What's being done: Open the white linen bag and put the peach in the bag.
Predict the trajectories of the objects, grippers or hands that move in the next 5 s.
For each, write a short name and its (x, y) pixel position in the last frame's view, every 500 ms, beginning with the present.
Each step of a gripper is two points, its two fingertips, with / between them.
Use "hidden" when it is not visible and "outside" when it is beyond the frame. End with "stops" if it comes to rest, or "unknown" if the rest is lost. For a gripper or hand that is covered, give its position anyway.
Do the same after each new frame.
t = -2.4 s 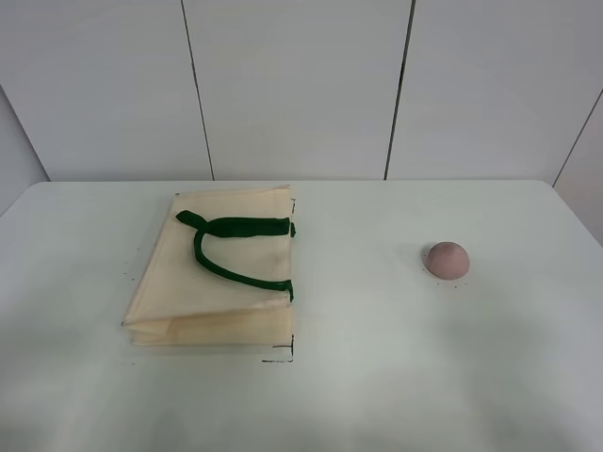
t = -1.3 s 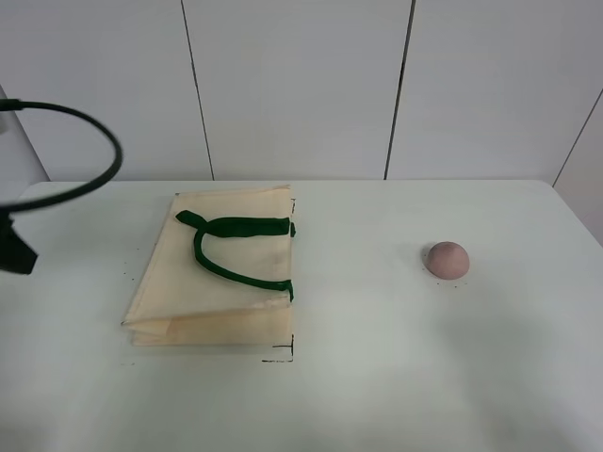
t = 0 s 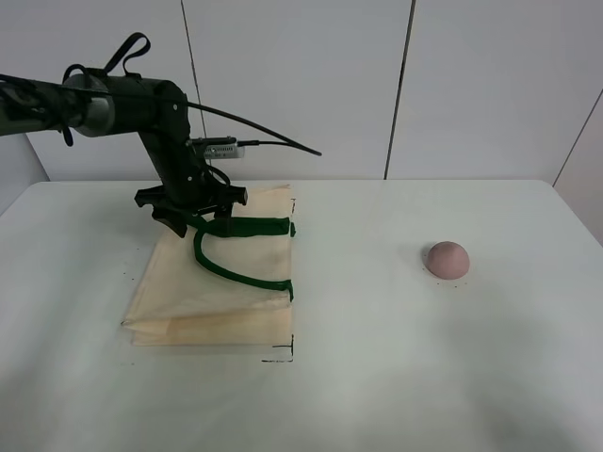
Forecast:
white linen bag with green handles: (219, 268) (219, 268) (219, 268) (219, 261) (221, 250) (222, 238) stops
pink peach: (448, 260) (448, 260) (448, 260) (448, 260) (448, 260) (448, 260) (448, 260) (448, 260) (448, 260) (437, 208) (386, 137)
left gripper: (182, 236)/(223, 229) (186, 246)/(217, 241) (190, 256)/(212, 254) (187, 218)/(203, 217) (180, 147)/(192, 147) (174, 76)/(181, 77) (172, 62)/(179, 63) stops
right gripper: outside outside outside outside outside outside outside (452, 244)/(512, 238) (422, 266)/(474, 261) (422, 214)/(454, 204) (377, 143)/(398, 129)

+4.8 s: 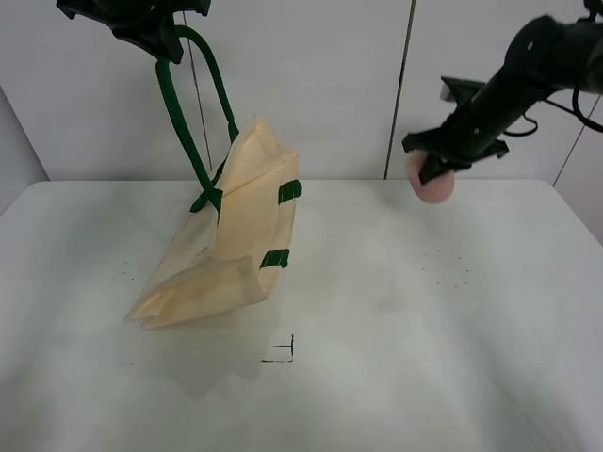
white linen bag with green handles: (225, 234) (224, 233) (224, 234) (226, 236) (225, 234) (225, 234) (225, 234) (225, 234) (226, 238) (228, 243) (229, 250)
pink peach: (431, 176) (316, 158) (253, 206) (239, 242) (239, 241) (239, 241) (239, 241) (239, 241) (241, 242) stops
left gripper: (172, 62)/(179, 63) (169, 57)/(176, 58) (167, 54)/(174, 55) (167, 54)/(174, 55) (167, 54)/(174, 55) (167, 54)/(174, 55) (167, 54)/(174, 55) (167, 54)/(174, 55) (174, 62)/(182, 64) (183, 73)/(191, 75) (192, 112)/(206, 114)
right gripper: (422, 183)/(443, 169) (308, 162)/(327, 150) (239, 193)/(273, 184) (245, 213)/(295, 205) (332, 210)/(383, 203) (418, 202)/(473, 199) (456, 198)/(521, 195) (547, 319)/(588, 318) outside outside outside

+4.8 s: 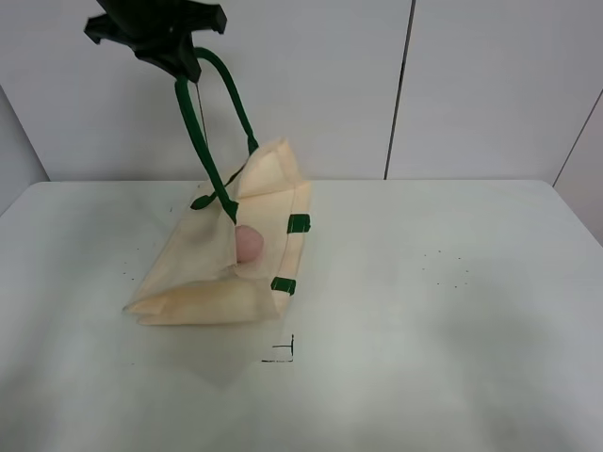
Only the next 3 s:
white linen bag with green handles: (229, 246) (230, 257) (231, 264) stops
left gripper: (188, 80)/(197, 82) (198, 160)/(219, 161) (184, 203)/(222, 208) (126, 205)/(171, 207) (68, 207)/(119, 205) outside outside

